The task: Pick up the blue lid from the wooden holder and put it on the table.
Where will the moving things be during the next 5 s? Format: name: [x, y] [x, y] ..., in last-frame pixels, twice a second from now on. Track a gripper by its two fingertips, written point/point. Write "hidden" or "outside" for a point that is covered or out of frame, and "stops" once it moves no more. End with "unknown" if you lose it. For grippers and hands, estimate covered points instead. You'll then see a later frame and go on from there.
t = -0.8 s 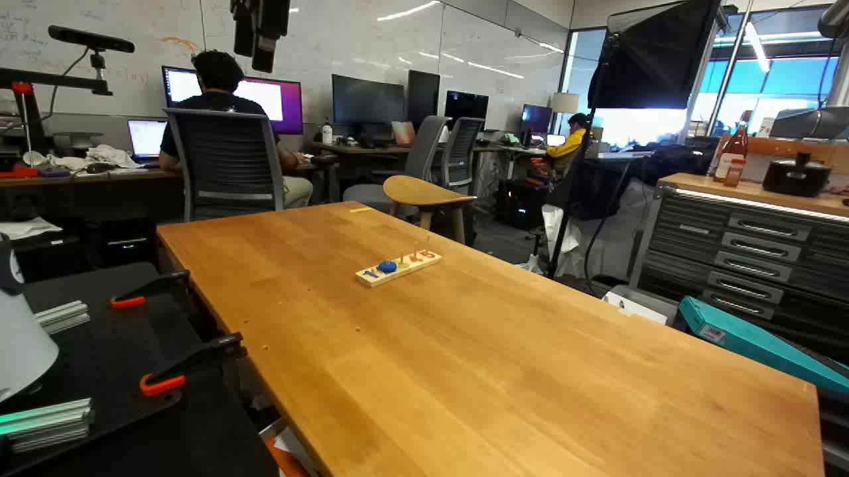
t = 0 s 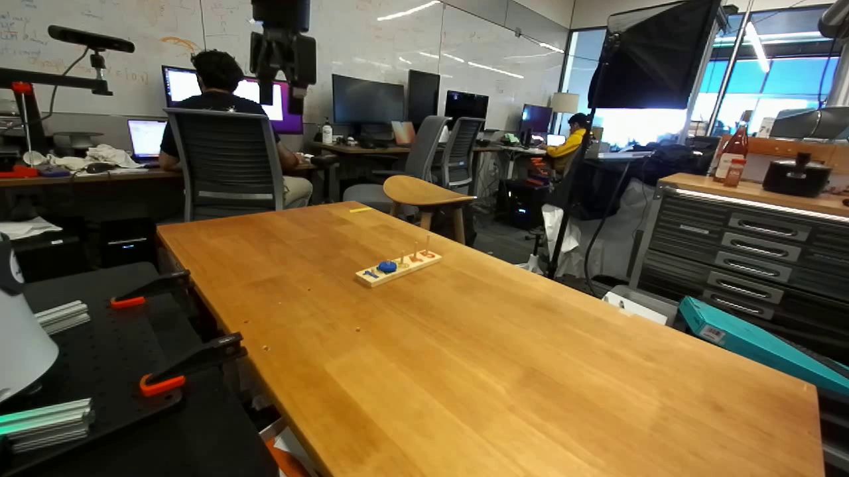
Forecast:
blue round lid: [386, 266] [386, 266] [386, 266] [386, 266] [386, 266] [386, 266] [385, 265] [387, 254] [389, 239] [393, 227] [411, 260]
gripper: [296, 114]/[268, 107] [348, 174]/[317, 169] [384, 207]/[355, 200] [388, 244]/[362, 233] [390, 260]/[365, 248] [397, 260]/[372, 248] [395, 268]/[373, 257] [392, 268]/[381, 262] [390, 260]/[379, 254] [400, 232]/[389, 226] [420, 267]/[409, 261]

